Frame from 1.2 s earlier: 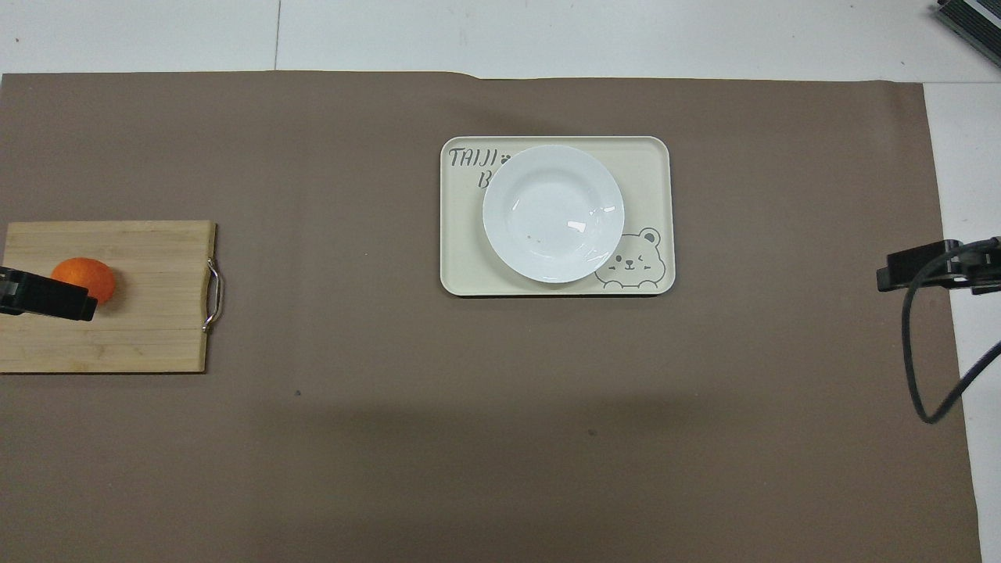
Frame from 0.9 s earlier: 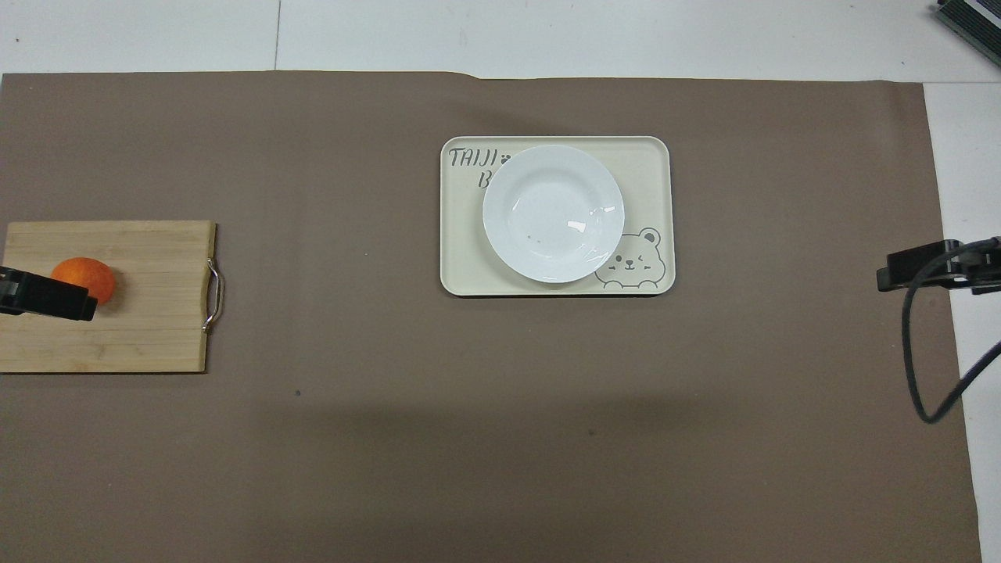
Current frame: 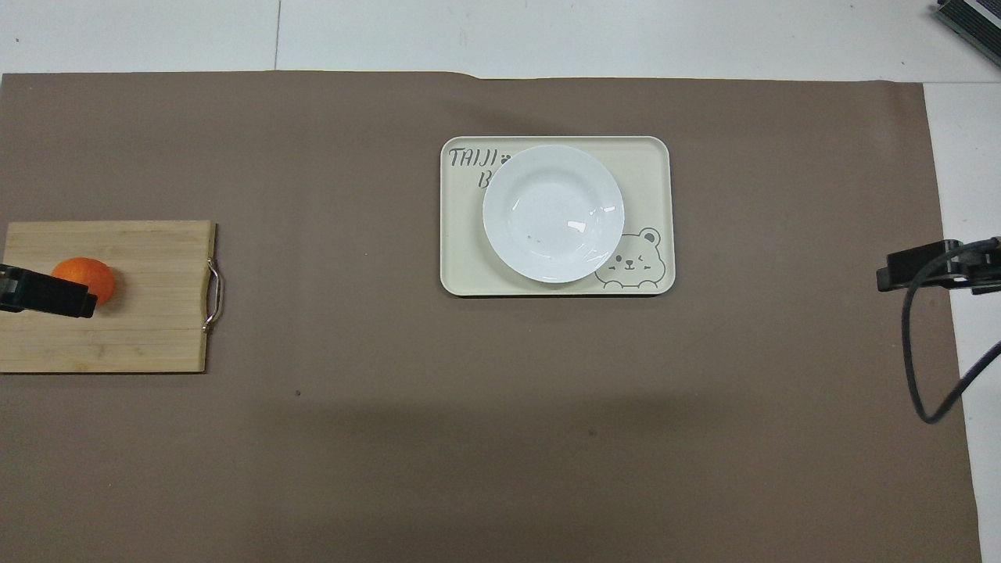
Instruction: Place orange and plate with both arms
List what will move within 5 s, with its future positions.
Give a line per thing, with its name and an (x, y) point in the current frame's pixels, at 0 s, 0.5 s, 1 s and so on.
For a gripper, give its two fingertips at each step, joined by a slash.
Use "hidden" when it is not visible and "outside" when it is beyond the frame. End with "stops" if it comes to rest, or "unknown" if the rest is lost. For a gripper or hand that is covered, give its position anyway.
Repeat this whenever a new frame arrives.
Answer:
orange: (83, 281) (83, 281) (83, 281) (83, 281) (83, 281) (83, 281) (82, 281) (74, 278) (66, 270) stops
robot's left gripper: (81, 303)/outside (78, 282)/outside (48, 263)/outside (67, 269)/outside (79, 278)/(16, 264) (90, 285)/(34, 273) (99, 286)/(44, 274) (97, 284)/(41, 274) (85, 284)/(28, 275) (88, 280)/(41, 272) (93, 274)/(42, 264)

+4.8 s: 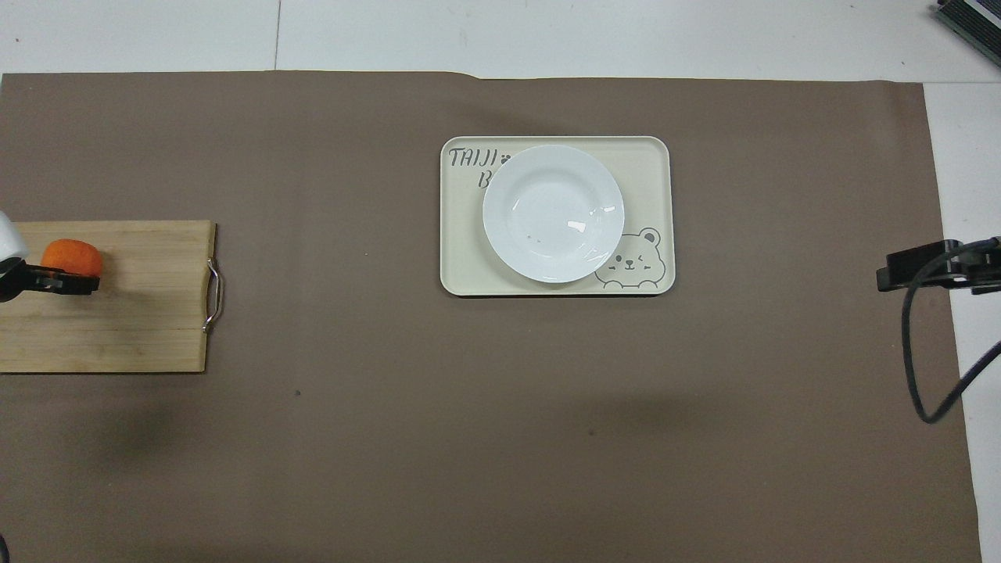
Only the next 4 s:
orange: (72, 263) (70, 271) (71, 273) (71, 266) (80, 266) (171, 217) (409, 211) (476, 205) (509, 200)
robot's left gripper: (89, 277)/(41, 269) (97, 260)/(39, 248) (105, 256)/(51, 246) (107, 266)/(55, 255) (112, 237)/(62, 225) (287, 207)/(240, 196) (439, 195)/(389, 194) (530, 183)/(481, 185) (533, 179)/(484, 182)

